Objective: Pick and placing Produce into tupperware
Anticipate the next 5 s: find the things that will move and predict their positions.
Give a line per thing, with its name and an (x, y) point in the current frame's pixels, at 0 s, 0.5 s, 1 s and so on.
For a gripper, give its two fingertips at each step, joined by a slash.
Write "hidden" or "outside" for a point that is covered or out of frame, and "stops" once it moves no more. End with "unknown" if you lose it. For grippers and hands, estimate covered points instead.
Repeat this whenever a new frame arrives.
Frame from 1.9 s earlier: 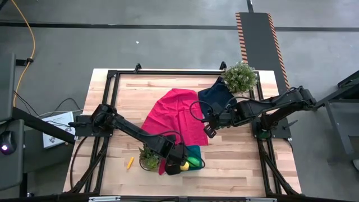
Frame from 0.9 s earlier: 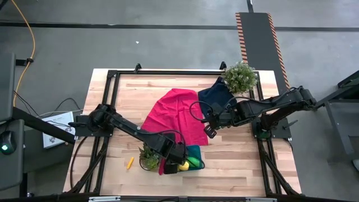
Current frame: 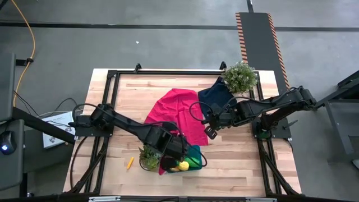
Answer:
robot's left gripper: (176, 142)/(176, 147) (173, 136)/(173, 141) (157, 118)/(158, 123) (140, 110)/(141, 115) (121, 116)/(124, 119) (116, 126)/(119, 128) (118, 131)/(121, 134) (116, 142)/(118, 145) (117, 151)/(118, 155) (123, 160)/(124, 164) (124, 159)/(125, 163)

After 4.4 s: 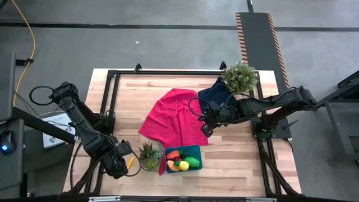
robot's left gripper: (122, 159)/(124, 163) (124, 159)/(125, 163) (124, 161)/(125, 165) (122, 164)/(124, 167) (125, 166)/(127, 169) (125, 164)/(128, 167) stops

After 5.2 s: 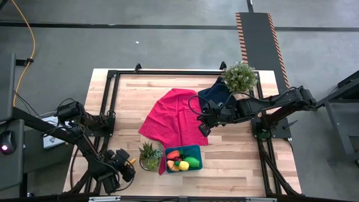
yellow baby corn: (130, 163) (130, 162) (130, 162) (130, 162) (131, 163) (131, 164) (131, 161) (131, 157) (132, 151) (135, 143) (143, 130)
robot's left gripper: (126, 162)/(130, 166) (126, 162)/(130, 166) (127, 164)/(129, 165) (128, 164)/(129, 165) (129, 164)/(130, 165) (129, 166)/(130, 167) (129, 164)/(130, 165) (127, 159)/(128, 160) (127, 154)/(129, 155) (132, 144)/(133, 146) (140, 131)/(140, 133)
robot's right gripper: (200, 121)/(200, 121) (200, 121)/(200, 121) (200, 121)/(200, 121) (200, 121)/(200, 121) (200, 121)/(200, 121) (200, 121)/(200, 121) (200, 121)/(200, 121) (200, 121)/(200, 121) (200, 121)/(200, 121) (200, 122)/(200, 122) (195, 127)/(196, 126)

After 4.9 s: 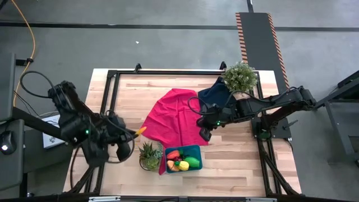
yellow baby corn: (140, 131) (154, 126) (164, 127) (172, 130) (180, 132) (184, 133) (184, 133) (185, 133) (184, 132) (187, 133) (191, 138)
robot's left gripper: (137, 133)/(138, 135) (152, 127)/(152, 129) (166, 129)/(166, 130) (175, 133)/(175, 134) (177, 133)/(177, 135) (180, 136)/(180, 138) (181, 136)/(181, 138) (182, 136)/(181, 137) (181, 135)/(181, 137) (179, 133)/(180, 140) (173, 144)/(173, 148)
robot's right gripper: (197, 125)/(197, 125) (192, 132)/(192, 132) (190, 138)/(190, 137) (188, 138)/(188, 134) (184, 135)/(184, 131) (183, 134)/(183, 130) (184, 134)/(183, 130) (183, 134)/(183, 131) (184, 132)/(183, 131) (185, 133)/(185, 132) (190, 138)/(190, 137)

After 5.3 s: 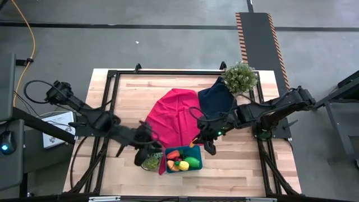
yellow baby corn: (194, 142) (192, 150) (191, 153) (191, 152) stops
robot's left gripper: (163, 147)/(163, 150) (154, 151)/(154, 153) (152, 152)/(152, 155) (152, 152)/(152, 154) (151, 152)/(152, 154) (151, 153)/(151, 155) stops
robot's right gripper: (193, 143)/(193, 142) (191, 151)/(191, 150) (191, 152)/(191, 151) (195, 152)/(195, 152) (192, 149)/(193, 148) (191, 146)/(191, 145) (190, 149)/(190, 148) (192, 153)/(192, 152) stops

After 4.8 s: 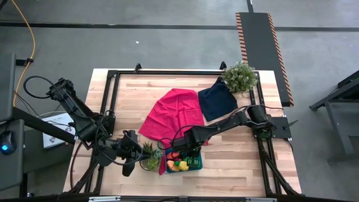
robot's left gripper: (150, 154)/(150, 157) (150, 154)/(150, 157) (150, 154)/(150, 156) (147, 143)/(147, 146) (147, 124)/(147, 127) (149, 102)/(149, 104) (132, 100)/(132, 102) (137, 105)/(137, 107) (141, 110)/(141, 110) (143, 117)/(143, 117) (143, 117)/(143, 117)
robot's right gripper: (193, 155)/(193, 153) (193, 156)/(193, 152) (188, 151)/(188, 147) (189, 137)/(189, 133) (194, 118)/(194, 116) (207, 104)/(207, 104) (223, 90)/(223, 90) (228, 95)/(228, 95) (236, 92)/(236, 92) (246, 90)/(246, 90) (252, 100)/(252, 100)

